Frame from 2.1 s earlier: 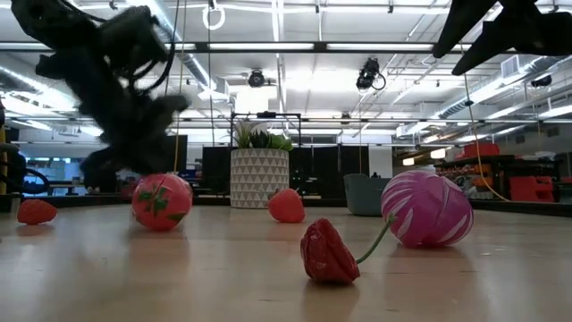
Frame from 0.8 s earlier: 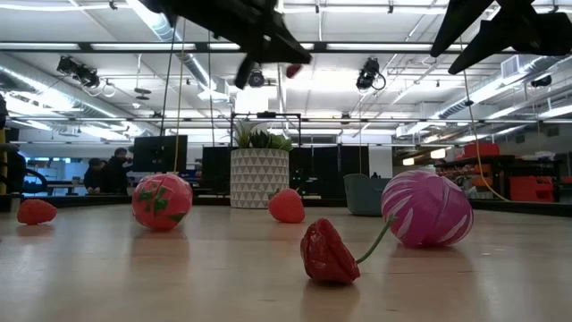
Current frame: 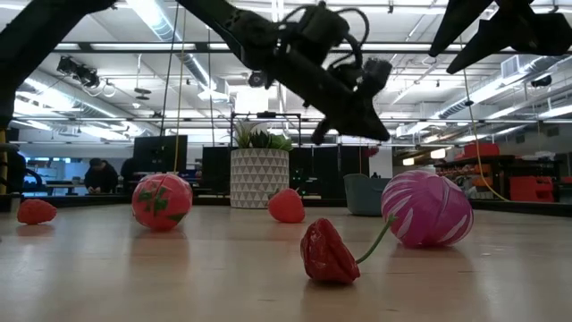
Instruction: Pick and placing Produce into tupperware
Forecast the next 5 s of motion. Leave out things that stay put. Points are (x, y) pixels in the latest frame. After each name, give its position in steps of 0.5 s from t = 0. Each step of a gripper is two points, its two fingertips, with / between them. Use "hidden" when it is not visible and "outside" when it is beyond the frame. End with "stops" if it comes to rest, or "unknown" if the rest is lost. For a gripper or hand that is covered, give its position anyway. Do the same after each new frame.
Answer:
robot's left gripper: (387, 138)/(388, 138) (380, 172)/(380, 172) (375, 175)/(380, 173) (386, 150)/(390, 147) (349, 128)/(353, 126) (299, 130)/(300, 129) (288, 66)/(288, 65) (232, 14)/(232, 12) outside outside outside
robot's right gripper: (432, 57)/(449, 73) (433, 58)/(449, 73) (433, 58)/(449, 73) (441, 57)/(457, 74) (450, 51)/(466, 70) (450, 51)/(466, 69) (451, 50)/(468, 69) (410, 2)/(419, 32) (295, 63)/(306, 86) (262, 146)/(274, 160) (262, 183)/(274, 192)

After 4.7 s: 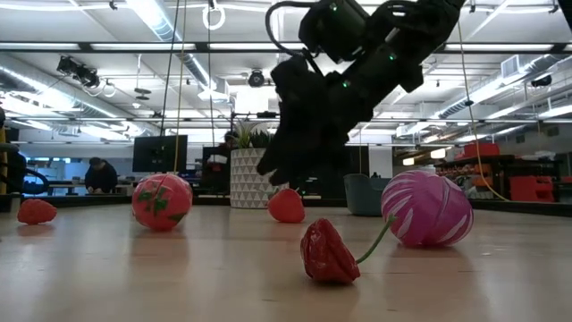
red strawberry: (286, 206) (289, 207) (297, 207) (304, 207) (307, 207) (314, 206) (365, 146) (406, 135) hidden hidden hidden
robot's right gripper: (260, 168)/(272, 180) (261, 199)/(274, 208) (266, 204)/(277, 214) (278, 180)/(291, 193) (295, 192)/(308, 202) (306, 200)/(308, 201) (337, 127)/(337, 127) (404, 112)/(404, 112) (403, 160)/(403, 160) (405, 178)/(405, 178) (393, 182)/(400, 180)

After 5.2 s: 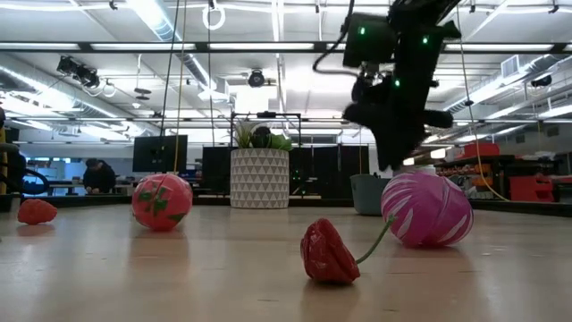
purple striped onion: (427, 208) (427, 208) (427, 208) (425, 208) (421, 208) (418, 208) (411, 208) (405, 208) (395, 193) (402, 149) (412, 143)
robot's right gripper: (382, 171)/(393, 169) (380, 52)/(385, 77) (437, 134)/(466, 169) (418, 159)/(465, 203) (413, 162)/(461, 204) (400, 171)/(452, 216) (394, 205)/(448, 245) (380, 201)/(421, 232) (385, 199)/(424, 228) (367, 133)/(393, 153) (402, 135)/(422, 139)

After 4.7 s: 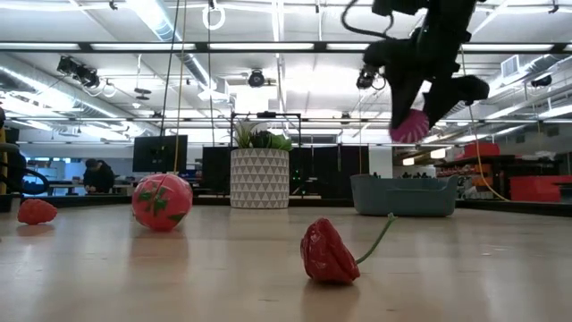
purple striped onion: (409, 126) (413, 154) (417, 182) (416, 197) stops
pink and green toy fruit: (162, 202) (162, 202) (162, 202) (162, 202) (162, 202) (162, 202) (162, 202) (162, 202) (164, 201) (178, 200) (216, 200)
robot's left gripper: outside outside outside outside outside (156, 29)/(164, 13) (134, 100)/(159, 90) (150, 153)/(203, 149) (132, 208)/(187, 212) (150, 200)/(195, 208) (199, 210)/(235, 210)
robot's right gripper: (394, 129)/(417, 137) (405, 155)/(425, 157) (413, 183)/(431, 180) (403, 156)/(426, 160) (372, 44)/(383, 82) (365, 71)/(392, 111) (369, 72)/(394, 113) (375, 75)/(390, 114) (385, 74)/(389, 112) stops

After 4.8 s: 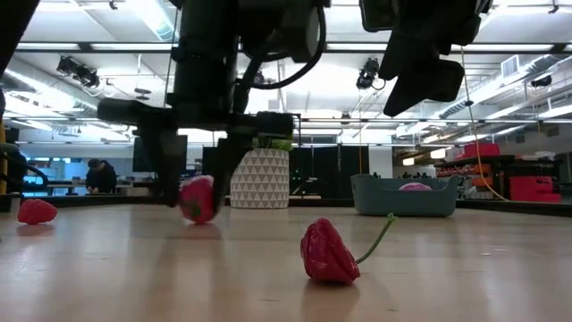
pink and green toy fruit: (200, 199) (241, 200) (281, 200) (296, 200) (312, 200) (328, 200) (331, 200) (333, 199) (366, 158) (377, 139) (388, 167)
robot's left gripper: (173, 206)/(212, 211) (234, 210)/(264, 206) (240, 207)/(274, 204) (276, 198)/(308, 196) (309, 189)/(344, 180) (313, 188)/(351, 175) (316, 222)/(356, 215) (324, 218)/(356, 212) (360, 191)/(387, 179) (378, 136)/(397, 124) (388, 179)/(411, 166)
robot's right gripper: (386, 75)/(390, 112) (406, 75)/(406, 115) (441, 105)/(438, 134) (431, 109)/(430, 135) (421, 114)/(421, 136) (411, 118)/(415, 139) (415, 120)/(417, 140) (412, 122)/(415, 141) (525, 127)/(515, 143) outside (540, 50)/(538, 75)

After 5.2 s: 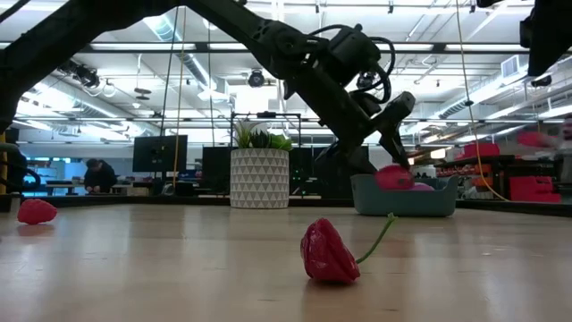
bumpy red berry: (37, 212) (37, 212) (37, 212) (37, 212) (37, 212) (37, 212) (37, 212) (37, 212) (37, 212) (74, 199) (121, 184)
robot's left gripper: (384, 179)/(409, 166) (383, 130)/(403, 110) (298, 125)/(317, 106) (113, 96)/(113, 84) (19, 129)/(21, 131) (2, 184)/(11, 194) (33, 195)/(43, 202) (43, 197)/(57, 203) (28, 212)/(45, 219) (39, 223)/(58, 226) (42, 225)/(56, 227)
robot's right gripper: (540, 50)/(537, 75) (539, 50)/(535, 75) (530, 51)/(525, 75) (517, 54)/(511, 75) (514, 54)/(511, 75) (512, 52)/(509, 74) (499, 56)/(500, 77) (488, 61)/(491, 79) stops

